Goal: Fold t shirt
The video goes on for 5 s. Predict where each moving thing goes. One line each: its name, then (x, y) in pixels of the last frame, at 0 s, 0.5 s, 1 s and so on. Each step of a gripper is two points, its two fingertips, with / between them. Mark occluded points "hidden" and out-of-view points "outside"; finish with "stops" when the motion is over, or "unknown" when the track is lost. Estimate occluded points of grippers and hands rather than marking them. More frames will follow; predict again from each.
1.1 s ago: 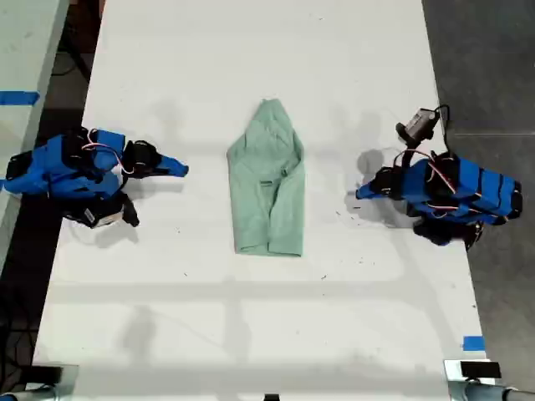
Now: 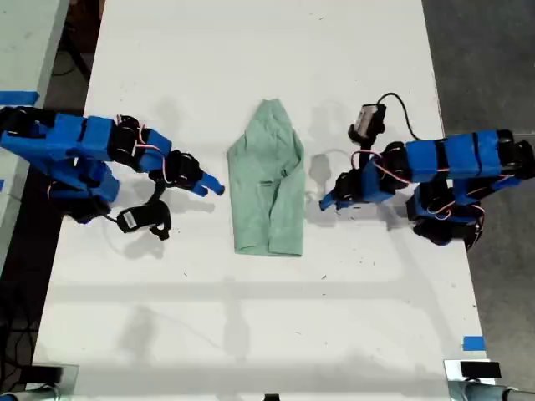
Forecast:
light green t-shirt: (267, 185) (267, 186) (267, 188) (267, 190) (268, 176) (271, 156) (274, 154) (277, 158) stops
robot's left gripper: (213, 193)/(221, 192) (243, 221)/(254, 222) (245, 223)/(246, 223) (248, 227)/(249, 227) (246, 192)/(247, 192) (239, 125)/(251, 121) (230, 94)/(240, 87) (233, 124)/(233, 124) (215, 162)/(215, 162) (183, 186)/(183, 186) (185, 188)/(186, 188)
robot's right gripper: (333, 202)/(342, 204) (307, 216)/(320, 216) (303, 221)/(312, 220) (298, 222)/(300, 222) (290, 182)/(291, 183) (297, 136)/(310, 139) (318, 113)/(328, 118) (337, 127)/(344, 129) (356, 168)/(358, 169) (361, 200)/(363, 200) (360, 203)/(363, 204)

